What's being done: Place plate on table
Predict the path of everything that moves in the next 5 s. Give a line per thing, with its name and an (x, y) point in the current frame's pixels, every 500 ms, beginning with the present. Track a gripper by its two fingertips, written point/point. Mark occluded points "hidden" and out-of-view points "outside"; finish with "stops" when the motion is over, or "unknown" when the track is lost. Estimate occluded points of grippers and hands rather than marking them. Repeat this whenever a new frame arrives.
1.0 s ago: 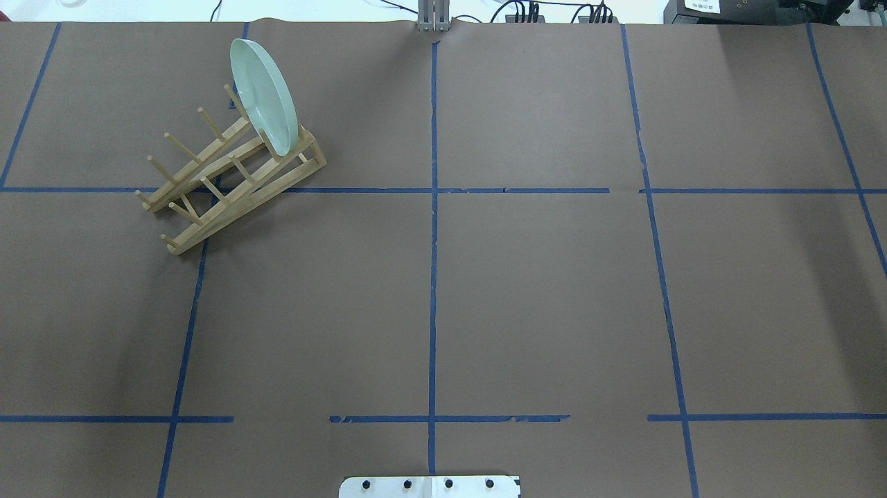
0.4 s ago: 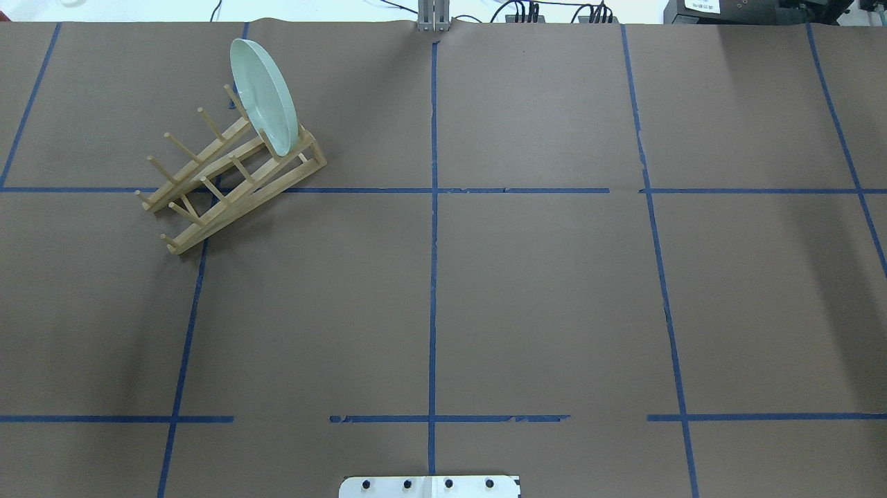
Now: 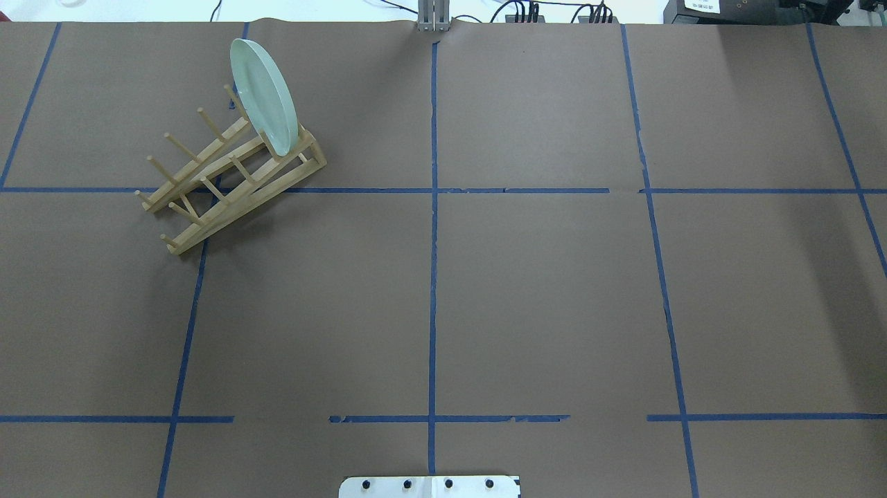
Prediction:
pale green plate: (265, 97) (265, 97) (265, 97) (265, 97) (265, 97) (265, 97) (268, 93) (248, 61) (217, 17) (174, 13) (204, 70)
black robot gripper: outside outside (69, 11)/(33, 43) (229, 30)/(212, 86) (277, 45)/(262, 91) (284, 55)/(272, 87) (274, 55)/(264, 69) outside outside outside (229, 19)/(213, 26)

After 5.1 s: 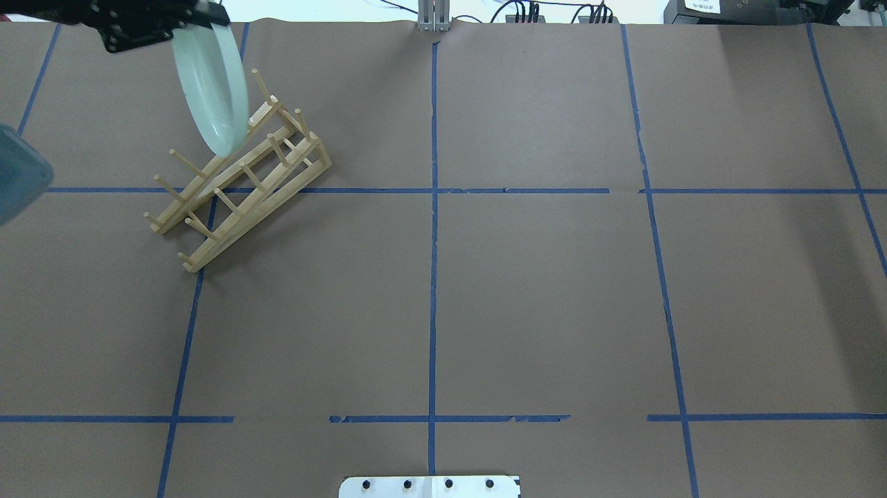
pale green plate: (211, 80) (260, 165) (310, 250) (320, 279) (318, 288) stops
black robot gripper: (229, 19)/(213, 26) (287, 131)/(275, 136) (345, 243)/(336, 246) (362, 287)/(354, 288) (366, 288)/(348, 291) outside outside outside outside outside outside

